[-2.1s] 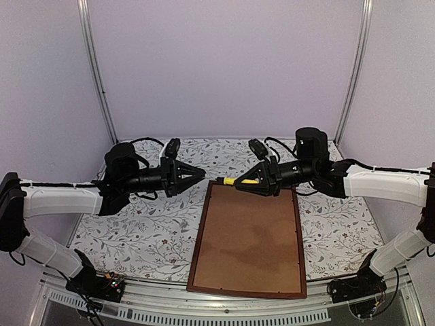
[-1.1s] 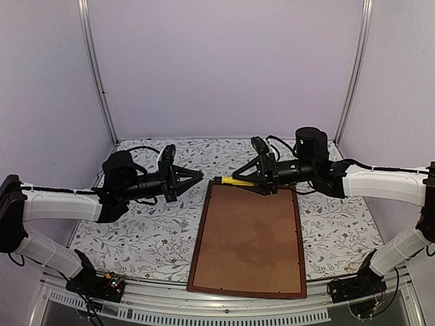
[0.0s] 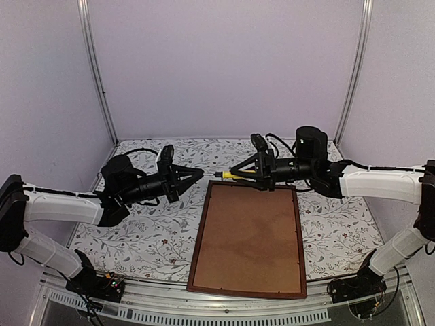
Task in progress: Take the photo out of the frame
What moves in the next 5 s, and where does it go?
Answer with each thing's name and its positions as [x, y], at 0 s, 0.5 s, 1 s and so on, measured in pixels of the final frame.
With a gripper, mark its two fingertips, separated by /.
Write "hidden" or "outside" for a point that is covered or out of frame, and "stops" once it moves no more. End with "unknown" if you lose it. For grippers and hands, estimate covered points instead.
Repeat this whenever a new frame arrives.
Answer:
yellow-handled screwdriver: [230, 175] [232, 177] [241, 183] [243, 189] [238, 191] [233, 191] [231, 192] [230, 193] [230, 193] [228, 191] [226, 188]
robot's left gripper: [202, 173]/[202, 172] [204, 179]/[204, 173] [188, 189]/[198, 178] [186, 213]/[199, 206] [195, 202]/[205, 199] [197, 206]/[204, 203] [198, 207]/[204, 205] [199, 208]/[204, 206] [199, 208]/[204, 206] [201, 207]/[205, 206] [204, 206]/[205, 205]
robot's right gripper: [233, 171]/[234, 177] [233, 174]/[234, 177] [246, 181]/[248, 184] [247, 191]/[249, 193] [242, 189]/[244, 191] [235, 188]/[238, 190] [234, 189]/[236, 191] [233, 190]/[235, 192] [233, 190]/[235, 193] [231, 189]/[234, 192] [228, 187]/[231, 189]

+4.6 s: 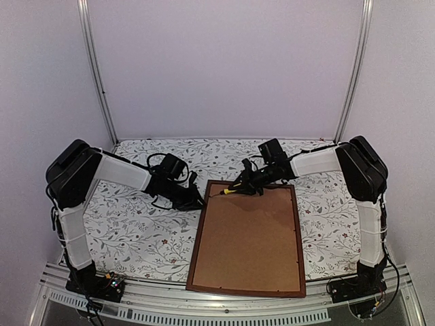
brown wooden picture frame: [248, 237] [252, 232] [259, 220] [261, 210] [257, 208] [256, 209] [256, 211] [258, 219] [260, 226] [262, 234] [262, 236]
yellow-handled screwdriver: [228, 191] [226, 187] [220, 186] [213, 189] [207, 195] [203, 199] [202, 200] [205, 201] [214, 202] [223, 204] [226, 202]
robot's left gripper: [202, 207]/[205, 206] [205, 205]/[206, 204] [206, 204]/[207, 204] [201, 208]/[203, 207] [180, 204]/[188, 200] [181, 206]/[187, 202] [183, 206]/[186, 205] [189, 203]/[191, 202] [199, 202]/[202, 201] [200, 205]/[204, 204] [203, 207]/[206, 206]
robot's right gripper: [230, 189]/[232, 191] [227, 186]/[230, 188] [221, 183]/[225, 185] [213, 189]/[217, 189] [209, 193]/[213, 193] [204, 199]/[208, 199] [202, 202]/[206, 201] [203, 203]/[207, 202] [217, 202]/[221, 202] [227, 204]/[231, 204] [231, 195]/[234, 196]

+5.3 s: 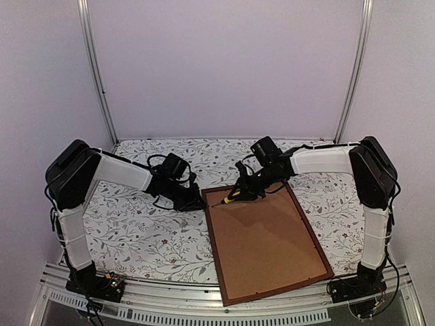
yellow-handled screwdriver: [227, 200] [226, 200] [225, 199] [220, 198] [215, 197] [211, 198] [209, 199] [208, 200] [206, 201] [205, 202] [201, 205]
robot's right gripper: [230, 198]/[233, 199] [229, 198]/[232, 200] [227, 198]/[230, 199] [222, 196]/[225, 197] [214, 198]/[218, 198] [209, 201]/[213, 200] [206, 204]/[211, 202] [206, 204]/[211, 203] [206, 205]/[210, 204] [207, 205]/[211, 203] [203, 205]/[208, 203]

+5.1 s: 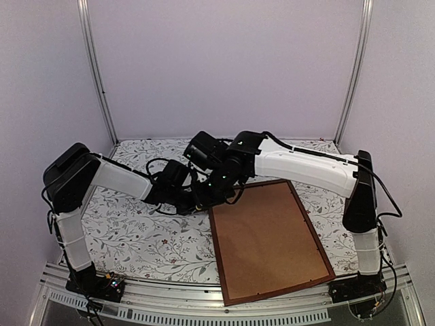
brown wooden picture frame: [264, 236] [264, 236] [264, 236] [264, 236] [268, 231] [268, 223] [257, 203] [252, 201] [253, 206] stops
yellow-handled screwdriver: [199, 206] [230, 202] [252, 195] [259, 192] [262, 189] [263, 187] [260, 189] [252, 194] [240, 205] [230, 214] [230, 221]
robot's left gripper: [207, 209]/[208, 209] [204, 208]/[208, 207] [204, 180]/[217, 182] [212, 182]/[223, 189] [213, 187]/[221, 192] [209, 189]/[213, 192] [187, 199]/[191, 200] [194, 230]/[200, 231] [186, 227]/[196, 227] [180, 221]/[188, 219] [192, 215]/[199, 214]
robot's right gripper: [201, 204]/[206, 203] [231, 201]/[236, 200] [253, 193]/[258, 193] [260, 191]/[265, 191] [265, 189]/[270, 189] [265, 185]/[270, 186] [264, 185]/[269, 185] [255, 191]/[259, 191] [241, 204]/[245, 204] [233, 213]/[236, 214] [232, 217]/[235, 218]

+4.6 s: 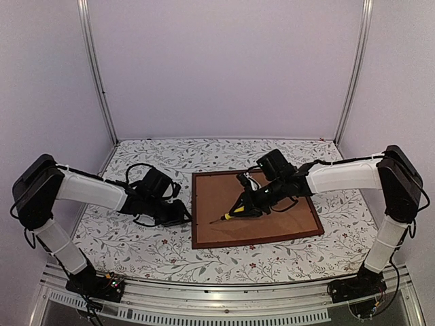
brown wooden picture frame: [253, 206] [254, 206] [260, 207] stops
yellow-handled screwdriver: [228, 216] [231, 223] [234, 226] [233, 224] [231, 222] stops
robot's left gripper: [184, 221]/[192, 219] [194, 215]/[200, 214] [201, 220]/[206, 220] [199, 221]/[207, 220] [196, 233]/[203, 232] [201, 233]/[205, 232] [202, 233]/[205, 232] stops
robot's right gripper: [231, 213]/[235, 215] [235, 221]/[238, 222] [238, 224]/[241, 225] [239, 222]/[242, 223] [234, 220]/[237, 221] stops

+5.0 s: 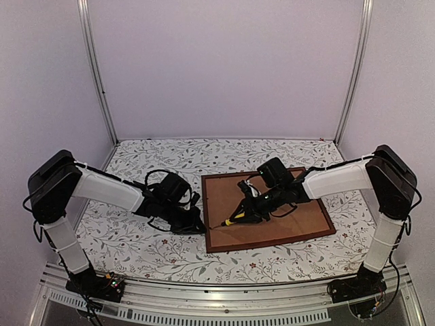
yellow-handled screwdriver: [228, 221] [227, 219] [224, 218] [219, 217] [213, 218] [209, 219] [209, 220] [209, 221] [209, 222] [218, 216] [231, 207]
robot's right gripper: [231, 220]/[234, 222] [231, 219]/[234, 220] [225, 216]/[228, 217] [217, 218]/[221, 218] [210, 221]/[215, 220] [206, 222]/[211, 221] [205, 223]/[210, 222] [205, 223]/[210, 221] [209, 223]/[214, 221] [211, 218]/[216, 217] [226, 211]/[231, 210]

